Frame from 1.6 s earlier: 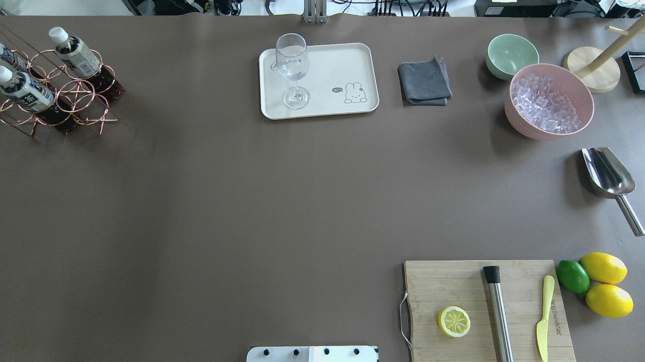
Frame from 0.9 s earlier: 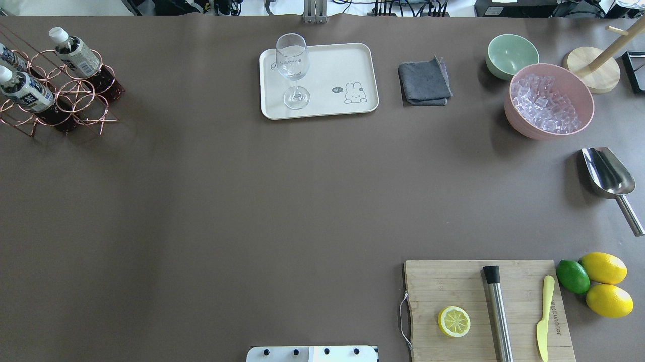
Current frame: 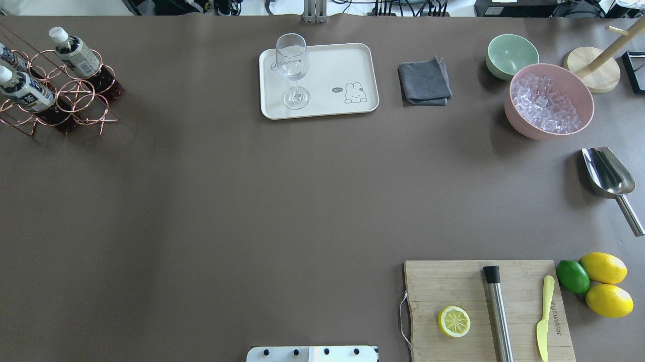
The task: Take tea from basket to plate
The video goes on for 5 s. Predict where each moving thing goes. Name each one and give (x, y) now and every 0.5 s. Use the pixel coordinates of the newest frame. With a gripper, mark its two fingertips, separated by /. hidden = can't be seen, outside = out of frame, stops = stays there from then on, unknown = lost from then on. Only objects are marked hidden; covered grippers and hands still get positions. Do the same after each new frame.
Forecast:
copper wire basket: (54, 88) (54, 88) (54, 88) (54, 88) (54, 88) (54, 88) (54, 88) (54, 88) (49, 87) (56, 99) (91, 128)
tea bottle with white cap: (87, 65) (87, 65) (87, 65) (87, 65) (87, 65) (87, 65) (87, 65) (86, 65) (82, 63) (97, 72) (145, 96)
tea bottle with white cap: (36, 100) (36, 100) (36, 100) (36, 100) (36, 100) (36, 100) (36, 100) (36, 100) (29, 99) (40, 112) (85, 142)
tea bottle with white cap: (14, 65) (14, 65) (14, 65) (14, 65) (14, 65) (14, 65) (14, 65) (14, 65) (9, 67) (15, 76) (44, 96)
robot's left gripper: outside outside outside outside outside outside outside outside outside outside (35, 59)/(38, 48)

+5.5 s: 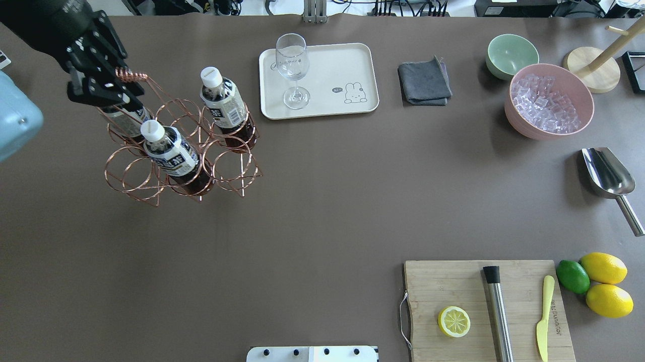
copper wire basket: (179, 147) (258, 217) (266, 206) (260, 189) (264, 186) (275, 190) (287, 196) (300, 216) (310, 218) (311, 221) (318, 229)
tea bottle with white cap: (229, 111) (307, 182) (316, 170) (308, 151) (308, 147) (319, 153) (331, 162) (343, 182) (345, 182) (352, 187) (358, 195)
tea bottle with white cap: (177, 159) (258, 230) (267, 220) (262, 202) (264, 196) (275, 200) (287, 206) (301, 227) (312, 231) (313, 234) (319, 242)
tea bottle with white cap: (133, 123) (209, 192) (213, 180) (208, 161) (215, 157) (229, 162) (244, 169) (256, 189) (261, 198) (266, 196) (273, 204)
robot's left gripper: (137, 107)/(138, 96) (246, 177)/(246, 165) (267, 174)/(266, 162) (255, 162)/(254, 150) (258, 166)/(257, 155) (275, 180)/(274, 169) (288, 181)/(287, 170) (301, 186)/(301, 176) (303, 189)/(303, 178) (309, 193)/(309, 182) (314, 201)/(314, 189)
robot's right gripper: outside outside outside outside outside outside outside (633, 132)/outside (585, 137)/(595, 119) (527, 149)/(537, 129) (500, 155)/(504, 127)

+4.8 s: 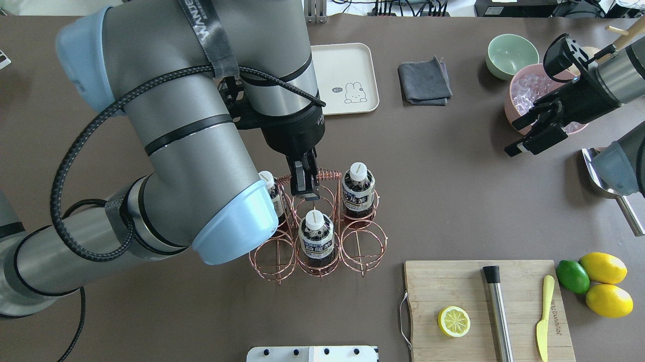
copper wire basket: (316, 227) (319, 233) (319, 235) (326, 249) (327, 251) (328, 253) (329, 255) (331, 258) (332, 260) stops
tea bottle with white cap: (358, 193) (360, 198) (365, 204) (371, 216) (372, 220) (372, 223) (373, 224) (374, 225) (376, 228) (378, 231) (383, 229)
tea bottle with white cap: (317, 240) (321, 246) (318, 246) (326, 262) (328, 265) (329, 268) (330, 271) (331, 274) (331, 276) stops
tea bottle with white cap: (272, 201) (274, 209) (276, 202) (282, 218) (283, 220) (284, 222) (285, 224) (286, 226) (288, 228) stops
robot's left gripper: (313, 199)/(313, 187) (316, 205)/(316, 194) (323, 216)/(323, 205) (326, 224)/(326, 212) (329, 232)/(329, 220) (332, 240)/(333, 228) (335, 248)/(336, 236) (336, 252)/(337, 239) stops
robot's right gripper: (506, 152)/(513, 128) (491, 163)/(491, 131) (482, 166)/(479, 130) (402, 178)/(409, 139) (369, 186)/(379, 146) (356, 205)/(367, 165) (358, 214)/(370, 173) (356, 223)/(367, 183) (364, 232)/(374, 191) (365, 228)/(373, 194) (370, 220)/(374, 205)

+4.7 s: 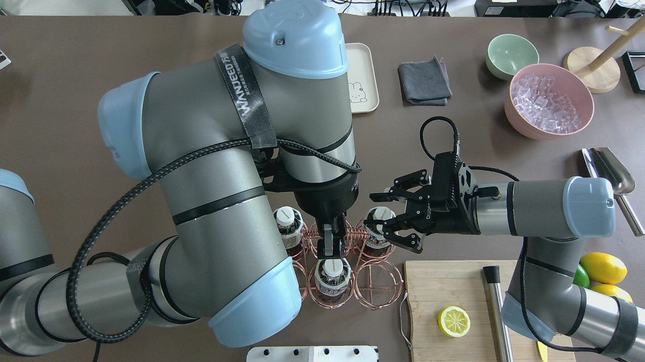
copper wire basket: (334, 262) (335, 262) (335, 261) (337, 262) (338, 264) (310, 244) (282, 223) (253, 202) (177, 168) (73, 106) (54, 115)
tea bottle with white cap: (379, 232) (385, 227) (390, 222) (417, 189) (447, 151) (432, 113) (416, 75) (400, 38) (378, 37) (367, 49) (360, 59)
tea bottle with white cap: (333, 279) (334, 278) (336, 278) (336, 279) (336, 281) (307, 260) (278, 238) (247, 217) (165, 179) (53, 113) (27, 119)
tea bottle with white cap: (289, 230) (290, 231) (290, 231) (292, 229) (294, 227) (268, 210) (242, 192) (214, 174) (138, 134) (33, 60) (17, 79)
robot's left gripper: (339, 256)/(339, 243) (339, 256)/(339, 244) (338, 256)/(339, 244) (339, 256)/(339, 244) (339, 257)/(340, 244) (319, 235)/(319, 222) (271, 194)/(272, 181) (209, 176)/(213, 165) (100, 111)/(106, 101) outside outside
robot's right gripper: (365, 224)/(371, 197) (376, 222)/(379, 207) (388, 213)/(391, 197) (417, 179)/(420, 163) (452, 123)/(456, 108) (444, 82)/(450, 69) (417, 38)/(425, 26) (393, 4)/outside (367, 9)/outside (359, 22)/(369, 13) (354, 32)/(364, 23)

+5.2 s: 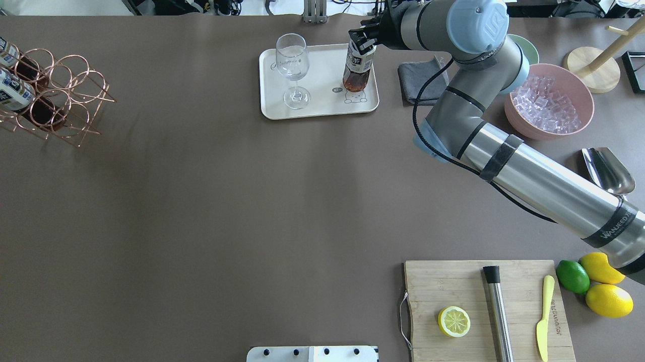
copper wire basket: (44, 94) (27, 96) (28, 71) (31, 63) (37, 67) (42, 71) stops
tea bottle with white cap: (20, 99) (14, 112) (13, 86) (14, 76) (16, 79) (18, 81) (20, 78) stops
tea bottle with white cap: (10, 58) (3, 77) (2, 60) (2, 53) stops
robot's right gripper: (351, 34)/(361, 26) (348, 37)/(359, 29) (341, 46)/(369, 24) (355, 45)/(383, 22) (464, 50)/(487, 29) (589, 76)/(607, 61) outside outside outside outside outside

